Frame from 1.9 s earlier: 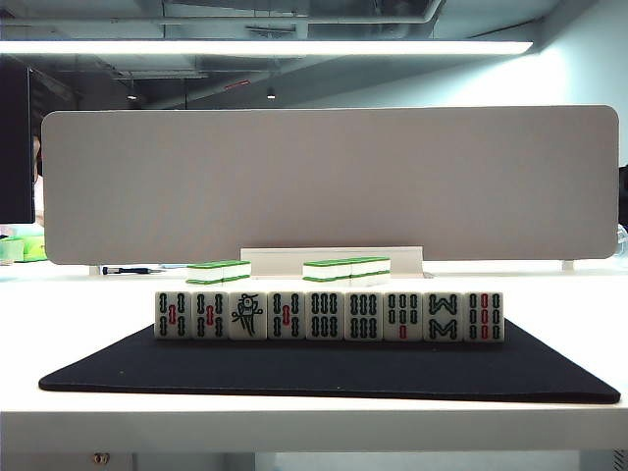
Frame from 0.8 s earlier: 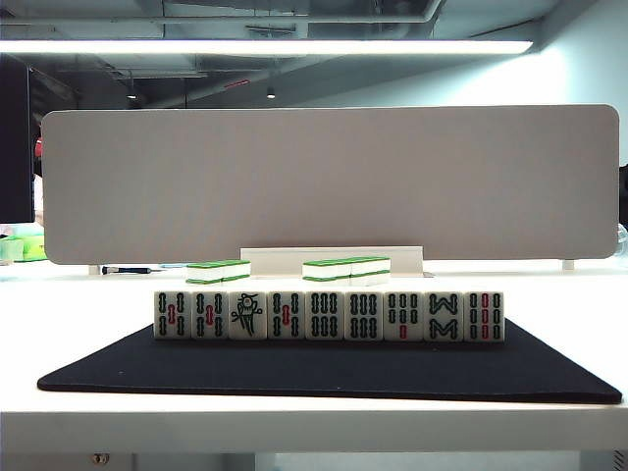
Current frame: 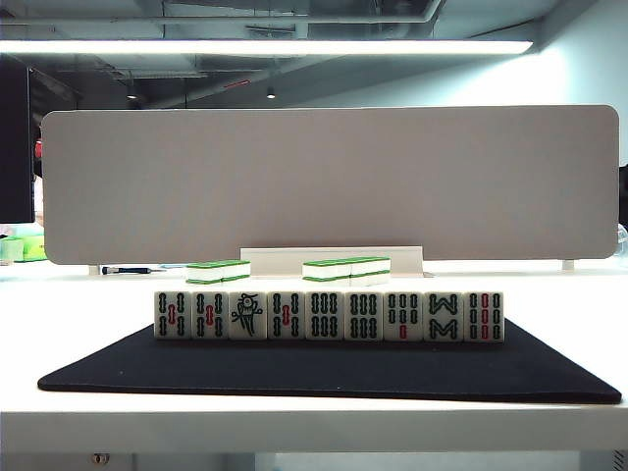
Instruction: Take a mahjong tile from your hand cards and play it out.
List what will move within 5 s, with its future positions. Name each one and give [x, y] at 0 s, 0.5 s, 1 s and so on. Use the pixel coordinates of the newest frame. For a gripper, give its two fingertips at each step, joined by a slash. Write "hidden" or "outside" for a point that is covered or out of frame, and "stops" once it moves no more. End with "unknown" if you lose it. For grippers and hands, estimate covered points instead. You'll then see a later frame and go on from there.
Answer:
robot's left gripper: outside [2, 131]/[2, 131] [88, 119]/[88, 119] [155, 136]/[155, 136] [189, 151]/[189, 151] [241, 206]/[241, 206] [245, 244]/[249, 253] [248, 259]/[241, 272] [263, 286]/[258, 301] [269, 254]/[267, 265] [262, 284]/[259, 293]
robot's right gripper: outside [605, 85]/[605, 85] [511, 128]/[511, 128] [492, 140]/[492, 140] [503, 164]/[503, 164] [506, 167]/[506, 167] [514, 178]/[514, 178] stops

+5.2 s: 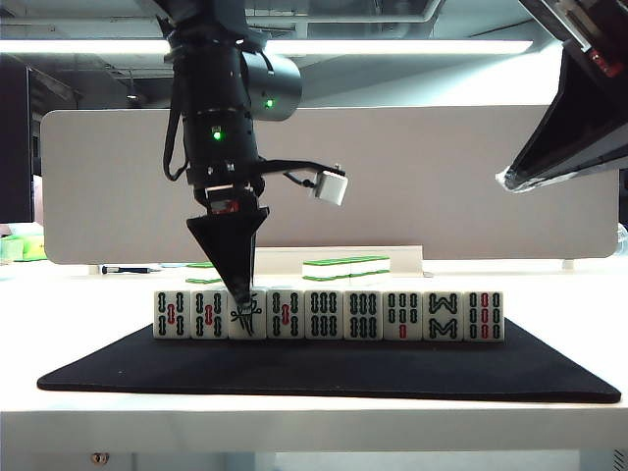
one-bamboo bird mahjong tile: [247, 315] [251, 299] [277, 239] [335, 216] [328, 255] [319, 266] hidden hidden hidden hidden hidden
robot's left gripper: [250, 295]/[248, 303] [253, 305]/[251, 310] [276, 236]/[278, 240] [337, 207]/[347, 202] [316, 256]/[327, 247] [311, 270]/[321, 261] [293, 310]/[327, 283] [248, 298]/[293, 266] [246, 220]/[256, 215] [244, 134]/[246, 132] [248, 111]/[250, 109]
robot's right gripper: [514, 178]/[514, 178] [514, 178]/[514, 178] [514, 178]/[514, 178] [514, 178]/[514, 178] [504, 164]/[504, 164] [479, 111]/[479, 111] [481, 115]/[481, 115] stops

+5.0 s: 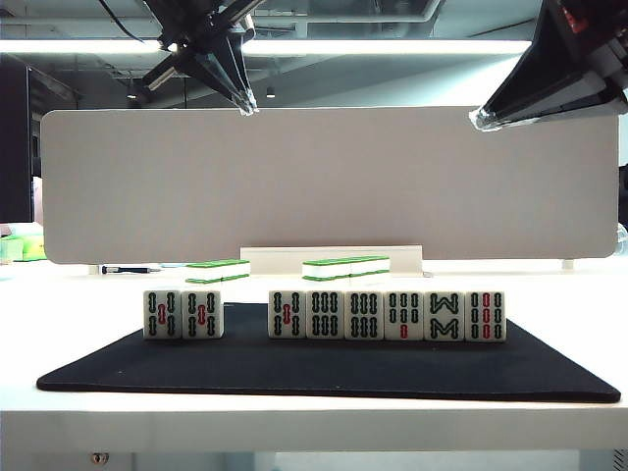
robot's left gripper: [248, 111]/[250, 109] [240, 83]/[242, 82] outside [71, 33]/[74, 33] outside outside outside outside stops
robot's right gripper: [481, 117]/[481, 117] [481, 117]/[481, 117] [481, 117]/[481, 117] [481, 117]/[481, 117] [481, 117]/[481, 117] [481, 117]/[481, 117] [481, 117]/[481, 117] [481, 117]/[481, 117] [481, 117]/[481, 117] [511, 116]/[511, 116] [624, 137]/[624, 137]

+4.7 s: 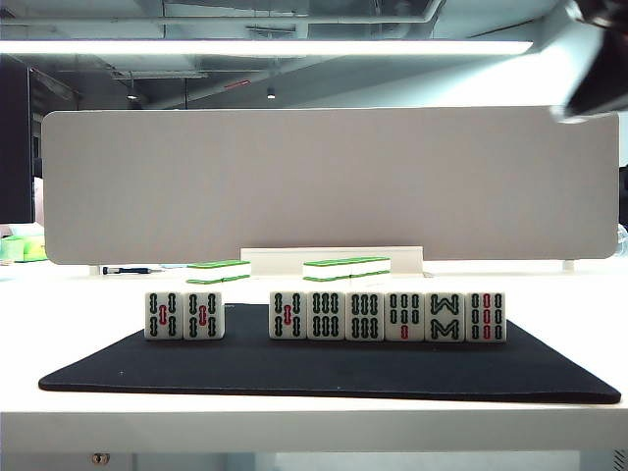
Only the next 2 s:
robot's right gripper: [568, 113]/[568, 113] outside outside outside outside

